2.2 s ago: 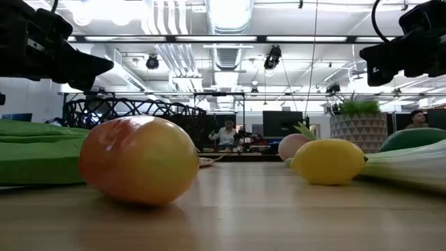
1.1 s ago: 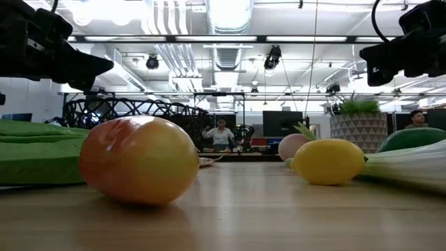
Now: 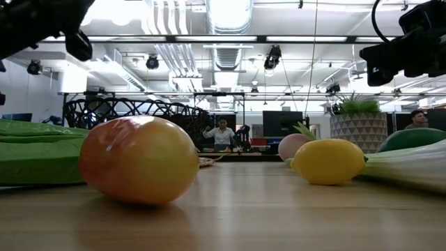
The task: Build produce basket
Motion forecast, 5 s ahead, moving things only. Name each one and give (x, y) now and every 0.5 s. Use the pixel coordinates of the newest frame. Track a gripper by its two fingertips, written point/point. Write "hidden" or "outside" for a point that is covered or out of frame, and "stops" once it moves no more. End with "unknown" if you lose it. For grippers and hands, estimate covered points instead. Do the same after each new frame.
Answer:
corn cob in green husk: (56, 153) (56, 153) (56, 153) (56, 153) (56, 154) (59, 147) (72, 105) (116, 39) (149, 12) (146, 52) (126, 86)
robot's left gripper: outside (163, 21)/(163, 21) (158, 88)/(158, 88) (114, 113)/(115, 108) (57, 136)/(68, 126) (75, 161)/(93, 157) (88, 153)/(91, 152) (168, 8)/(169, 6) outside (153, 64)/(153, 64) (128, 106)/(128, 106)

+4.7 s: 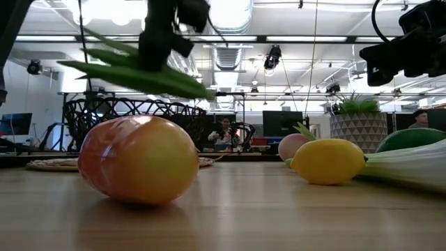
corn cob in green husk: (139, 76) (117, 93) (117, 91) (124, 113) (122, 114) (120, 118) (118, 123) stops
robot's left gripper: (145, 86)/(145, 86) (123, 104)/(123, 105) (127, 105)/(126, 105) (129, 125)/(129, 126) (131, 110)/(126, 116) (133, 96)/(128, 102) (151, 71)/(154, 79) (182, 41)/(181, 43) (160, 95)/(132, 86) (166, 136)/(124, 138) (166, 157)/(105, 168)

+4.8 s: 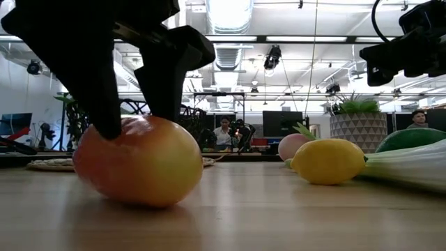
red-yellow mango: (138, 161) (118, 157) (141, 98) (163, 39) (148, 123) (147, 128) (146, 137) stops
robot's left gripper: (166, 151)/(117, 158) (152, 167)/(93, 183) (153, 99)/(129, 108) (163, 47)/(168, 50) (144, 123)/(151, 128) (145, 126)/(153, 131) (158, 107)/(171, 106) (191, 38)/(208, 26) (229, 60)/(263, 47) (235, 79)/(269, 72) (232, 85)/(265, 81)
robot's right gripper: (363, 63)/(362, 63) (363, 63)/(362, 63) (363, 63)/(362, 63) (363, 63)/(362, 63) (363, 63)/(362, 63) (363, 63)/(362, 63) (363, 63)/(362, 63) (363, 63)/(362, 63) (363, 63)/(362, 63) (358, 41)/(357, 42) (363, 69)/(362, 70)

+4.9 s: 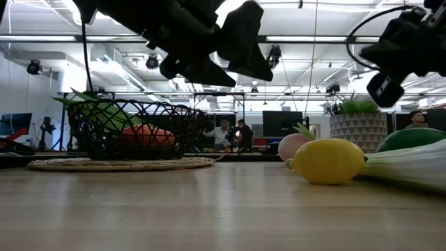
celery bunch: (394, 162) (394, 162) (392, 162) (382, 151) (371, 139) (357, 132) (331, 146) (309, 157) (301, 157) (272, 149) (214, 49)
yellow lemon: (328, 162) (328, 162) (328, 162) (326, 162) (323, 161) (321, 161) stops
robot's left gripper: (233, 84)/(266, 79) (231, 86)/(264, 82) (225, 95)/(256, 95) (219, 103)/(249, 102) (219, 100)/(251, 96) (219, 99)/(250, 95) (218, 96)/(249, 90) (199, 50)/(228, 35) (157, 6)/outside outside outside
robot's right gripper: (362, 69)/(361, 70) (392, 99)/(389, 109) (405, 136)/(413, 158) (393, 193)/(393, 186) (400, 165)/(397, 164) (390, 115)/(390, 115) (327, 153)/(327, 153) (296, 145)/(296, 145) (280, 175)/(280, 169) (262, 171)/(262, 168) (189, 33)/(189, 34)

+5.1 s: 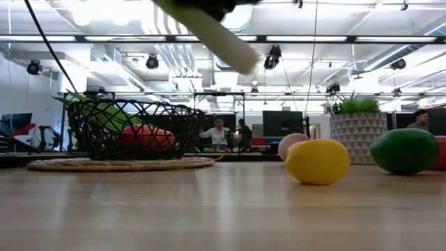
red-yellow mango: (147, 137) (147, 137) (137, 138) (127, 139) (123, 139) stops
celery bunch: (201, 24) (139, 50) (132, 79) (125, 108) (123, 120) stops
robot's left gripper: outside outside outside outside outside outside outside outside (117, 17)/outside outside outside
robot's right gripper: (172, 2)/(171, 3) (126, 35)/(127, 36) (121, 107)/(122, 107) (123, 115)/(127, 116) (134, 70)/(138, 74) (189, 57)/(189, 59) (268, 51)/(268, 52) (322, 73)/(321, 74) (315, 91)/(314, 91) (295, 112)/(294, 112) (292, 110)/(291, 110)

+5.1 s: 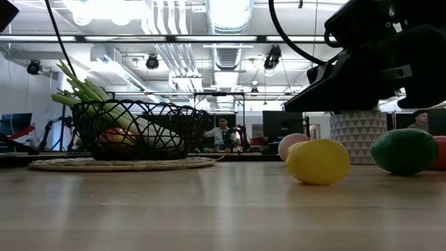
round red fruit: hidden hidden hidden hidden (75, 106) (172, 94) (153, 122) (147, 135) stops
robot's left gripper: outside outside outside outside (74, 72)/(74, 72) (182, 62)/(182, 62) (140, 108)/(140, 108) (146, 110)/(148, 110) (160, 70)/(167, 66) outside (224, 13)/outside
robot's right gripper: (291, 109)/(290, 109) (288, 105)/(287, 105) (288, 105)/(287, 105) (292, 108)/(290, 108) (334, 100)/(333, 100) (340, 104)/(339, 104) (339, 122)/(337, 121) (333, 112)/(331, 112) (349, 114)/(347, 113) (361, 111)/(357, 112) (348, 135)/(311, 130)

